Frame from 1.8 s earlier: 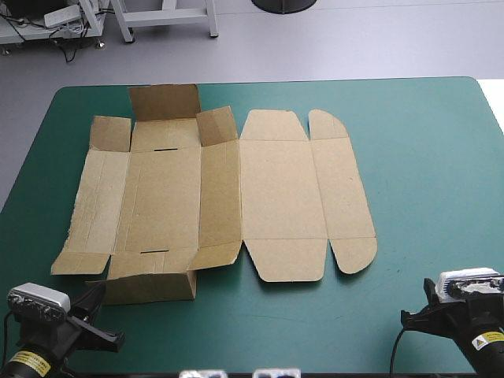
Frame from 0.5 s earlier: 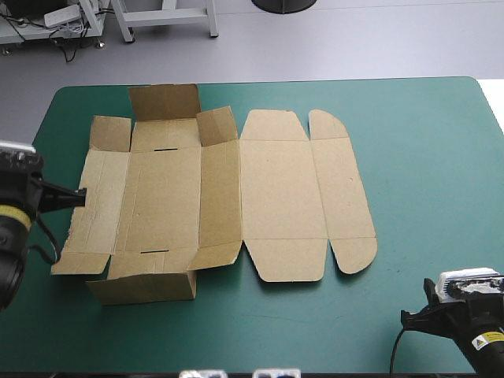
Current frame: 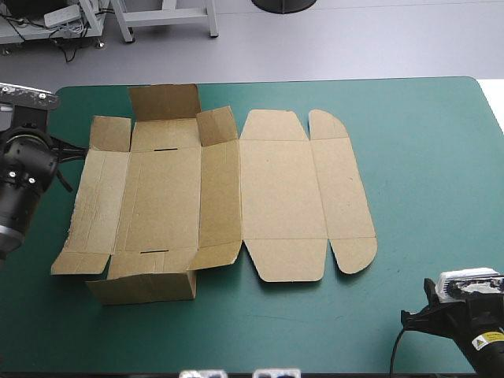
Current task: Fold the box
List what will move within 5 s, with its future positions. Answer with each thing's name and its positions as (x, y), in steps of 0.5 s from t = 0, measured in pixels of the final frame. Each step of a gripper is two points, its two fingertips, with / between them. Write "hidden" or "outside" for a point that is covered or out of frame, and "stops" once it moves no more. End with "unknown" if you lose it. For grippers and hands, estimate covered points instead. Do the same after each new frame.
brown cardboard box: (214, 195) (214, 195) (214, 195) (214, 195) (214, 195) (214, 195) (214, 195) (219, 194) (224, 192) (239, 187) (259, 181)
left gripper: (24, 137)/(57, 143) (14, 167)/(24, 182) (49, 183)/(47, 192) (68, 197)/(58, 206) (70, 204)/(60, 214) (74, 212)/(65, 222) (80, 218)/(72, 228) (91, 220)/(83, 229) (98, 224)/(94, 229) (111, 218)/(107, 223) (128, 213)/(125, 217)

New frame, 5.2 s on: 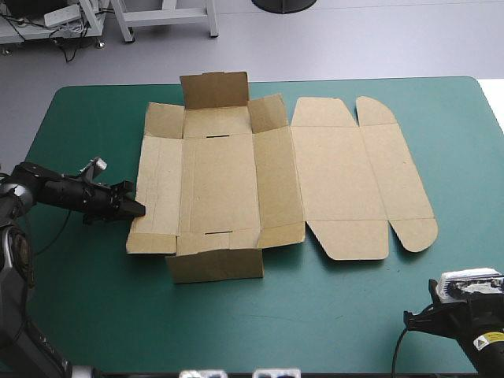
brown cardboard box: (278, 178) (291, 174) (282, 172) (283, 182) (259, 219) (249, 229) (260, 229) (264, 243) (267, 247) (272, 244) (277, 242)
left gripper: (146, 210)/(143, 214) (159, 201)/(156, 205) (153, 182)/(153, 185) (165, 179)/(163, 181) (167, 168)/(163, 166) (174, 153)/(171, 149) (215, 161)/(213, 157) (226, 170)/(224, 166) (228, 167)/(226, 164) (233, 163)/(231, 159) (237, 158)/(235, 154)
right gripper: (429, 281)/(432, 280) (429, 281)/(432, 280) (429, 281)/(432, 280) (430, 280)/(433, 278) (430, 279)/(433, 277) (430, 274)/(433, 272) (435, 266)/(447, 265) (452, 239)/(479, 237) (442, 195)/(467, 191) (419, 147)/(435, 141) (397, 99)/(403, 91)

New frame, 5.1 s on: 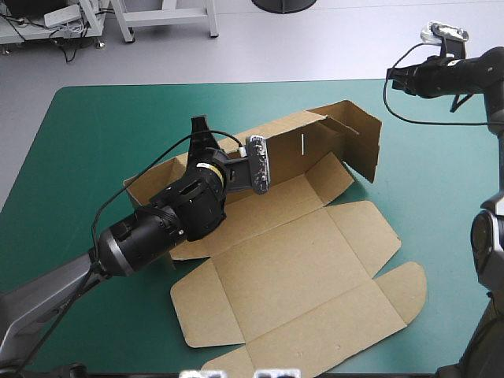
right gripper: (391, 86)/(395, 77) (372, 92)/(374, 85) (353, 99)/(354, 94) (334, 106)/(335, 102) (336, 125)/(337, 121) (338, 144)/(338, 140) (338, 159)/(338, 155) (336, 165)/(336, 162) (333, 172)/(334, 168) (327, 169)/(328, 165) (318, 165)/(319, 162)

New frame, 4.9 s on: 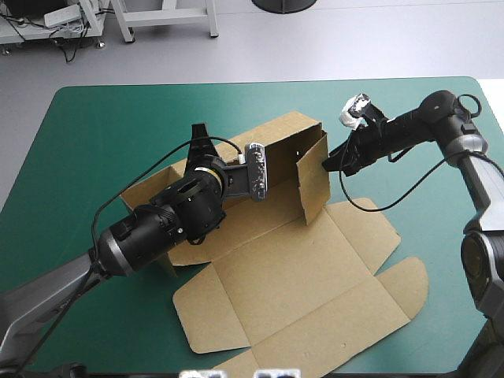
brown cardboard box: (276, 246) (273, 244) (265, 239) (260, 233) (259, 232) (260, 232) (258, 232) (251, 229) (284, 245) (316, 259) (309, 250)
left gripper: (237, 161)/(235, 158) (235, 161)/(232, 158) (234, 162)/(232, 158) (235, 163)/(233, 159) (237, 165)/(235, 161) (239, 168)/(232, 147) (247, 170)/(230, 139) (236, 156)/(203, 119) (175, 131)/(138, 105) (117, 107)/(76, 93) (134, 115)/(96, 101)
right gripper: (322, 165)/(323, 162) (307, 165)/(307, 162) (293, 158)/(294, 155) (286, 144)/(287, 140) (278, 135)/(280, 132) (282, 128)/(286, 132) (280, 130)/(285, 133) (287, 132)/(293, 136) (320, 148)/(326, 149) (351, 163)/(358, 161) (335, 153)/(342, 153)

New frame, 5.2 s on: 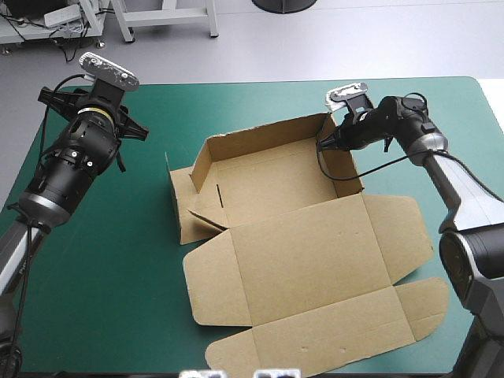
brown cardboard box: (306, 247) (308, 242) (306, 241) (306, 241) (306, 241) (306, 241) (306, 241) (304, 239) (315, 219) (356, 161) (362, 154)
left gripper: (139, 118)/(102, 104) (139, 118)/(102, 104) (139, 118)/(102, 104) (135, 126)/(101, 115) (135, 135)/(107, 127) (139, 145)/(122, 140) (142, 154)/(136, 153) (142, 150)/(138, 149) (137, 136)/(133, 135) (138, 100)/(134, 100) (197, 98)/(195, 95)
right gripper: (329, 150)/(337, 150) (335, 154)/(345, 154) (335, 149)/(352, 149) (340, 129)/(361, 129) (342, 126)/(364, 126) (340, 145)/(362, 143) (337, 164)/(359, 161) (333, 161)/(346, 158) (349, 138)/(357, 136) (420, 87)/(429, 85) (447, 79)/(456, 77)

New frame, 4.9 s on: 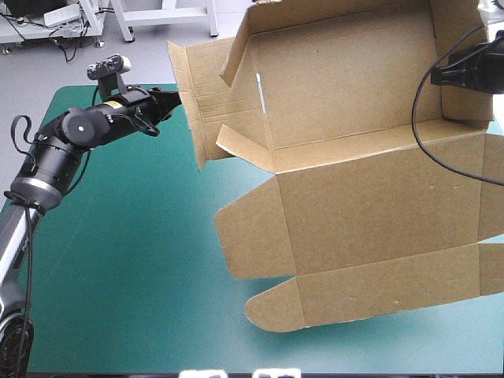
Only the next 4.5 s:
brown cardboard box: (362, 154) (363, 154) (364, 154) (361, 156) (358, 159) (355, 162) (340, 170) (325, 179) (304, 184) (284, 203)
left gripper: (191, 97)/(189, 94) (216, 101)/(215, 98) (240, 106)/(239, 102) (240, 105)/(239, 100) (240, 104)/(239, 98) (240, 104)/(239, 97) (231, 111)/(229, 109) (222, 117)/(219, 120) (207, 122)/(199, 133) (196, 132)/(185, 139)
right gripper: (447, 79)/(457, 77) (446, 79)/(456, 77) (445, 79)/(454, 77) (439, 78)/(448, 77) (433, 78)/(443, 76) (426, 78)/(436, 76) (398, 85)/(408, 84) (371, 93)/(379, 92) (342, 100)/(351, 99) (329, 118)/(338, 116)

